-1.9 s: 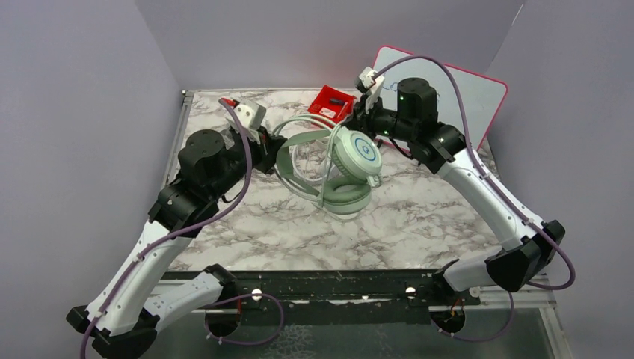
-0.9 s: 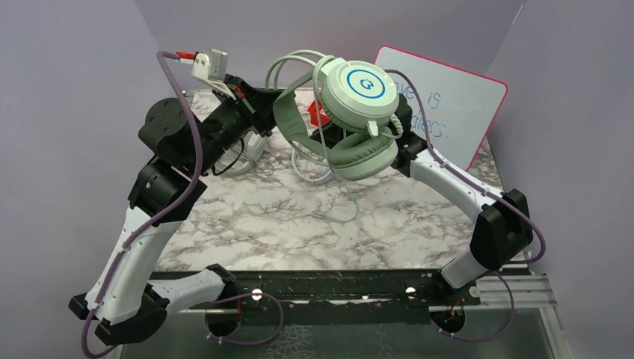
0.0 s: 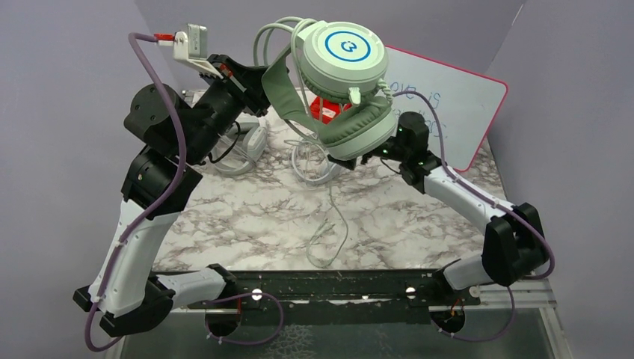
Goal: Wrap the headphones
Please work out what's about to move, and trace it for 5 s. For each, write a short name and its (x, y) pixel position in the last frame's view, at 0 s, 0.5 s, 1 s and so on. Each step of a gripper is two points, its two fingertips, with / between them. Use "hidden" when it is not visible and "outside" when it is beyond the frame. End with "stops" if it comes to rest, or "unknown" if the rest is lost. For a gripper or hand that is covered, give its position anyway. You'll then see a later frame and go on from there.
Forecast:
green headphones with cable: (330, 87) (331, 81) (331, 81) (315, 47) (299, 24) (296, 15) (301, 11) (283, 17) (289, 63) (295, 88) (312, 137)
robot's left gripper: (285, 66)/(285, 66) (286, 63)/(286, 63) (287, 65)/(287, 65) (266, 49)/(266, 49) (223, 20)/(223, 20) (225, 6)/(225, 6) (230, 9)/(230, 9) (205, 14)/(205, 14) (227, 63)/(227, 63) (240, 80)/(240, 80) (266, 126)/(266, 126)
robot's right gripper: (328, 155)/(337, 144) (352, 154)/(356, 139) (335, 159)/(329, 142) (328, 150)/(328, 150) (336, 172)/(336, 171) (338, 185)/(339, 185) (352, 193)/(353, 193) (364, 200)/(364, 199) (385, 160)/(385, 159) (399, 124)/(400, 123) (383, 71)/(384, 71)

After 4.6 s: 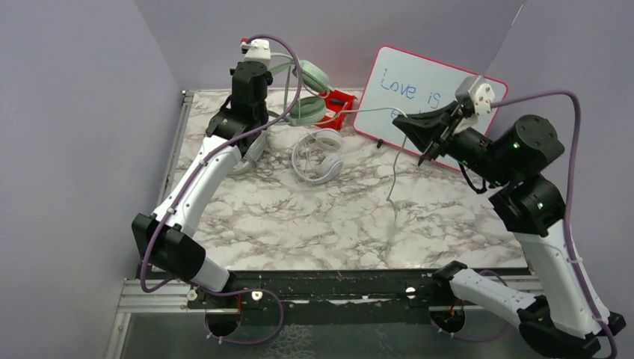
green headphones with cable: (296, 91) (314, 145) (323, 164) (323, 173) (329, 158) (335, 117) (332, 84) (325, 57) (317, 30) (307, 38) (304, 75)
robot's left gripper: (244, 83)/(244, 83) (268, 129)/(268, 129) (289, 143)/(289, 143) (286, 147)/(286, 147) (293, 131)/(293, 131) (289, 85)/(289, 85) (285, 51)/(285, 51) (264, 21)/(264, 21) (251, 16)/(251, 16) (249, 31)/(249, 31) (240, 71)/(240, 71)
robot's right gripper: (396, 116)/(397, 115) (383, 70)/(384, 69) (366, 60)/(367, 59) (356, 63)/(356, 62) (346, 86)/(347, 86) (329, 127)/(329, 126) (324, 130)/(324, 127) (320, 139)/(320, 139) (319, 164)/(319, 163) (318, 189)/(318, 189) (340, 174)/(341, 173)

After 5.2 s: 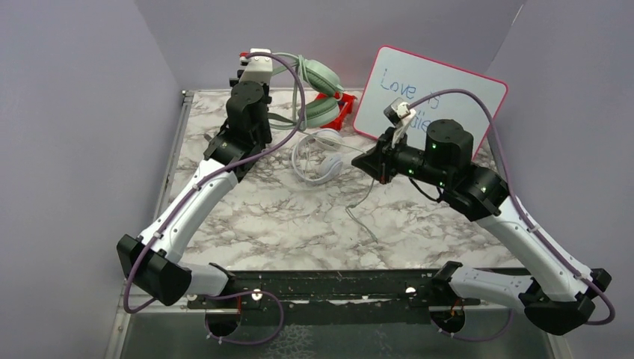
green headphones with cable: (302, 92) (291, 103) (294, 108) (295, 109) (292, 91) (291, 58) (296, 53) (303, 91) (315, 149) (310, 177) (315, 183)
robot's left gripper: (243, 82)/(243, 82) (242, 96)/(242, 96) (242, 101)/(242, 101) (245, 101)/(245, 101) (242, 99)/(242, 99) (231, 46)/(231, 46) (235, 38)/(235, 38) (255, 84)/(255, 84) (271, 123)/(271, 123) (277, 152)/(277, 152) (281, 154)/(281, 154)
robot's right gripper: (353, 160)/(354, 159) (371, 134)/(371, 134) (325, 205)/(341, 199) (311, 217)/(322, 216) (320, 222)/(321, 222) (329, 226)/(330, 226) (330, 228)/(330, 227) (355, 193)/(355, 192) (377, 138)/(378, 137) (356, 100)/(357, 99) (367, 100)/(367, 100)

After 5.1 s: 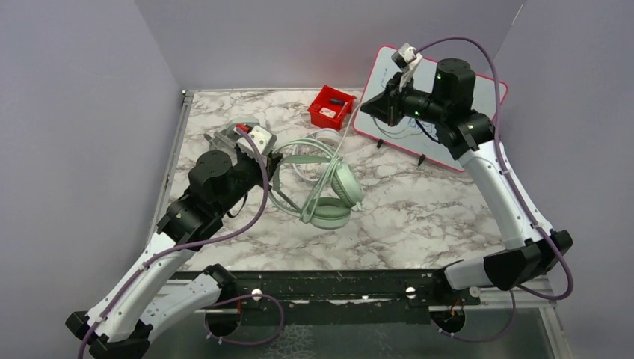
green headphones with cable: (317, 183) (338, 145) (340, 127) (341, 99) (340, 74) (340, 62) (344, 58) (348, 61) (350, 61) (343, 48) (336, 54)
robot's left gripper: (283, 154)/(283, 154) (298, 116)/(298, 116) (301, 93)/(301, 93) (291, 72)/(291, 72) (285, 53)/(285, 53) (282, 42)/(282, 42) (288, 35)/(288, 35) (292, 36)/(292, 36) (293, 36)/(293, 36) (286, 32)/(286, 32) (281, 34)/(281, 34)
robot's right gripper: (363, 106)/(364, 105) (342, 147)/(342, 147) (330, 146)/(330, 145) (329, 149)/(329, 147) (321, 161)/(321, 160) (356, 148)/(364, 141) (370, 103)/(378, 90) (351, 112)/(350, 102) (334, 121)/(332, 115) (335, 136)/(335, 134) (324, 159)/(324, 158)

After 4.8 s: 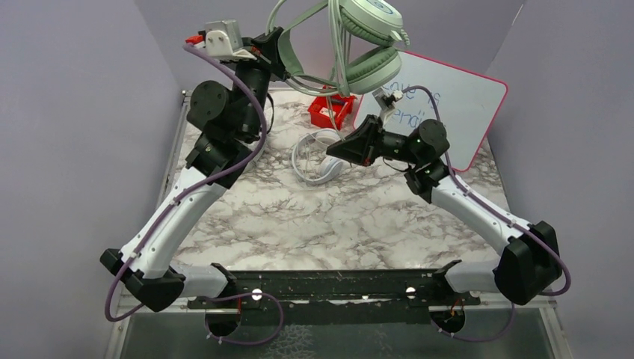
green headphones with cable: (338, 39) (336, 82) (339, 124) (340, 145) (344, 165) (345, 179) (345, 186) (341, 187) (339, 186) (337, 191) (334, 199)
robot's left gripper: (279, 27)/(279, 27) (288, 68)/(288, 68) (300, 101)/(300, 101) (310, 116)/(310, 116) (323, 126)/(323, 126) (326, 149)/(326, 149) (328, 152)/(328, 152) (325, 155)/(325, 155) (323, 154)/(323, 154) (323, 159)/(323, 159) (310, 168)/(310, 168)
robot's right gripper: (327, 149)/(327, 148) (333, 159)/(334, 158) (331, 138)/(332, 137) (329, 146)/(330, 145) (327, 149)/(329, 147) (333, 159)/(334, 158) (334, 174)/(338, 165) (336, 182)/(341, 169) (336, 184)/(345, 165) (333, 181)/(347, 161) (337, 154)/(357, 134)

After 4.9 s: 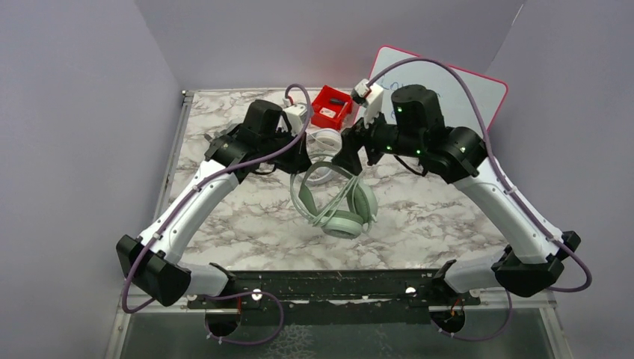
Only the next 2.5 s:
green headphones with cable: (335, 197) (332, 208) (328, 218) (326, 226) stops
robot's left gripper: (314, 167)/(314, 167) (307, 179)/(307, 179) (303, 207)/(303, 207) (296, 213)/(296, 213) (281, 217)/(292, 214) (255, 149)/(283, 143)
robot's right gripper: (332, 160)/(351, 140) (351, 143)/(375, 120) (352, 148)/(378, 124) (352, 156)/(376, 131) (356, 145)/(385, 122) (390, 122)/(428, 108)

